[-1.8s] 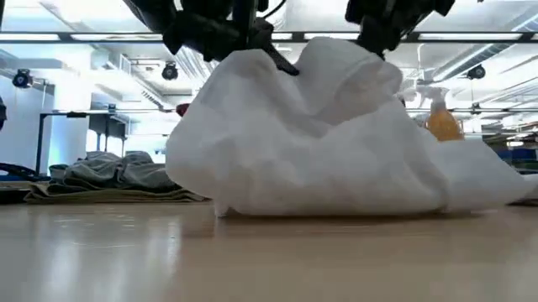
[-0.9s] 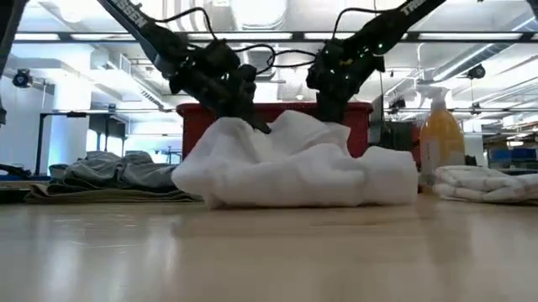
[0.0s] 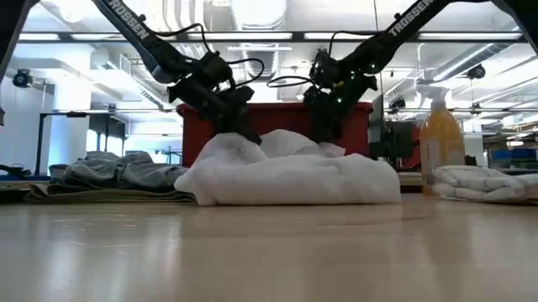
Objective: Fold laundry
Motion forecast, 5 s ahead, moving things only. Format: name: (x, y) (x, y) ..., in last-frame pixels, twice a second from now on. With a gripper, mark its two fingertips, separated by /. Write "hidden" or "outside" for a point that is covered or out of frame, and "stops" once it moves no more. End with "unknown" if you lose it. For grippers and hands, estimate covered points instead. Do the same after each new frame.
white garment: (288, 173) (288, 176) (293, 178) (320, 181) (348, 184) (370, 185) stops
left gripper: (261, 143)/(254, 145) (262, 143)/(233, 140) (262, 140)/(215, 136) (260, 121)/(204, 135) (259, 102)/(193, 133) (271, 94)/(195, 135) (283, 132)/(222, 152) (266, 170)/(234, 173) (263, 179)/(237, 179) (263, 179)/(237, 179) (271, 174)/(240, 176)
right gripper: (315, 148)/(331, 146) (317, 140)/(340, 137) (330, 135)/(353, 130) (386, 141)/(385, 131) (442, 148)/(418, 133) (498, 118)/(455, 123) (409, 106)/(393, 96) (363, 157)/(349, 136) (329, 144)/(339, 140) (323, 102)/(349, 104) (324, 100)/(356, 103)

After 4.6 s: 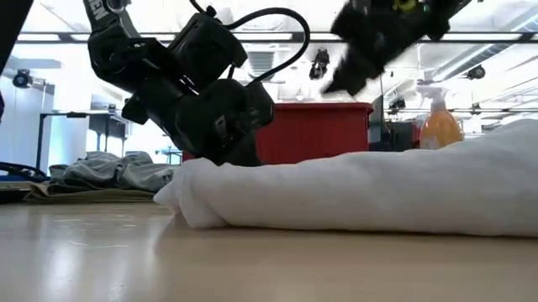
left gripper: (263, 179)/(237, 179) (273, 173)/(240, 175) (284, 167)/(243, 172) (304, 146)/(253, 153) (346, 95)/(283, 117) (346, 157)/(315, 162) (324, 169)/(294, 170) (336, 169)/(311, 170) (335, 169)/(309, 170) stops
right gripper: (323, 93)/(352, 96) (324, 102)/(357, 105) (325, 110)/(362, 114) (337, 105)/(377, 117) (351, 113)/(396, 133) (382, 164)/(370, 154) (378, 166)/(367, 158) (378, 169)/(366, 160) (385, 170)/(370, 161) (425, 172)/(412, 162) (444, 170)/(423, 159)

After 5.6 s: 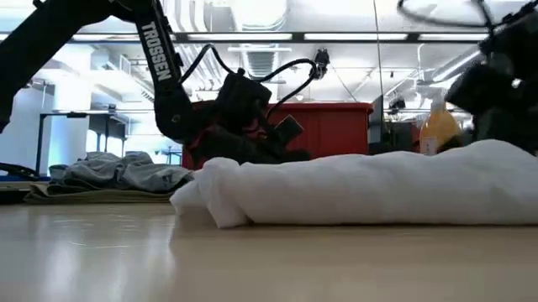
white garment: (368, 187) (368, 187) (368, 187) (368, 187) (368, 187) (369, 189) (371, 191) (364, 161) (351, 117) (344, 115) (334, 134)
left gripper: (328, 168)/(303, 169) (308, 140)/(290, 137) (252, 125)/(249, 121) (236, 148)/(263, 141) (289, 156)/(295, 152) (319, 169)/(312, 167) (304, 182)/(301, 178) (281, 173)/(288, 168) (276, 122)/(271, 129) (274, 29)/(237, 60) (273, 15)/(229, 51)
right gripper: (467, 167)/(437, 156) (449, 127)/(437, 117) (475, 131)/(446, 129) (507, 155)/(432, 152) (454, 122)/(394, 128) (410, 152)/(369, 140) (381, 220)/(369, 182) (371, 151)/(375, 133) (364, 60)/(369, 52) (337, 52)/(343, 47) (323, 86)/(330, 81)

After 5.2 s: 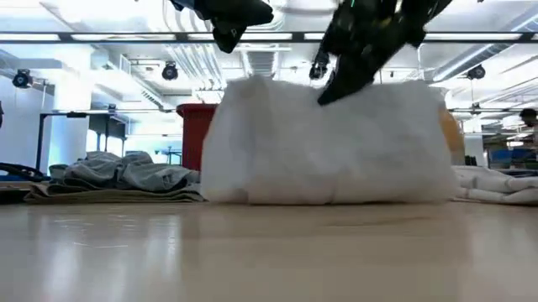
white garment: (330, 143) (320, 163) (316, 172) (321, 177) (323, 178) (319, 159) (312, 126) (306, 104) (301, 123) (300, 141) (302, 157)
left gripper: (272, 17)/(228, 53) (274, 22)/(224, 56) (273, 21)/(223, 57) (272, 11)/(221, 51) (255, 13)/(211, 43) outside outside outside outside (254, 19)/(236, 29) (259, 25)/(226, 43)
right gripper: (319, 103)/(326, 99) (311, 142)/(319, 139) (309, 161)/(317, 160) (322, 173)/(330, 171) (327, 150)/(337, 148) outside outside outside outside (316, 100)/(331, 101) (310, 101)/(337, 101)

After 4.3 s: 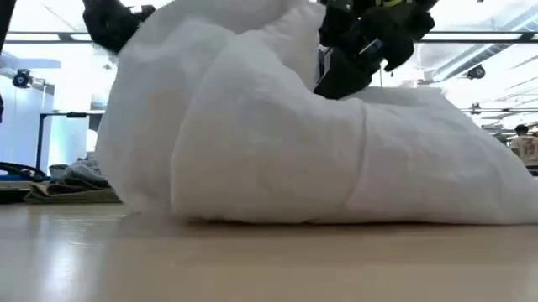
white garment: (298, 134) (301, 150) (304, 166) (307, 182) (306, 183) (306, 185) (305, 186) (305, 189) (305, 192) stops
left gripper: (252, 17)/(240, 23) (257, 22)/(230, 37) (262, 28)/(220, 51) (266, 34)/(210, 65) (280, 83)/(235, 103) (293, 133)/(261, 141) (307, 183)/(286, 180) (307, 169)/(259, 172) (307, 155)/(232, 165) (305, 159)/(218, 173) (299, 176)/(223, 188)
right gripper: (318, 99)/(328, 101) (312, 101)/(335, 101) (307, 102)/(341, 101) (301, 104)/(348, 102) (323, 122)/(346, 117) (344, 141)/(344, 133) (366, 159)/(342, 148) (361, 166)/(347, 152) (357, 173)/(352, 156) (352, 177)/(355, 159) (342, 114)/(370, 156)

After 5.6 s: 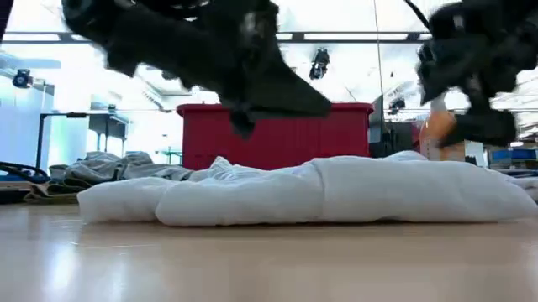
white garment: (308, 191) (307, 191) (303, 190) (302, 190) (303, 190) (288, 188) (274, 187) (273, 167) stops
left gripper: (331, 109)/(245, 138) (355, 157)/(282, 167) (336, 169)/(281, 172) (334, 169)/(280, 172) (333, 169)/(278, 172) (331, 169)/(276, 170) (324, 130)/(258, 131) (219, 96)/(159, 111) (227, 132)/(170, 151) (239, 154)/(178, 184) (217, 154)/(185, 169)
right gripper: (439, 145)/(423, 102) (514, 197)/(445, 158) (500, 195)/(423, 156) (497, 195)/(423, 165) (473, 186)/(373, 165) (403, 172)/(331, 156) (359, 175)/(360, 148) (338, 124)/(350, 102) (346, 123)/(354, 101) (353, 122)/(358, 99) (357, 124)/(361, 100)

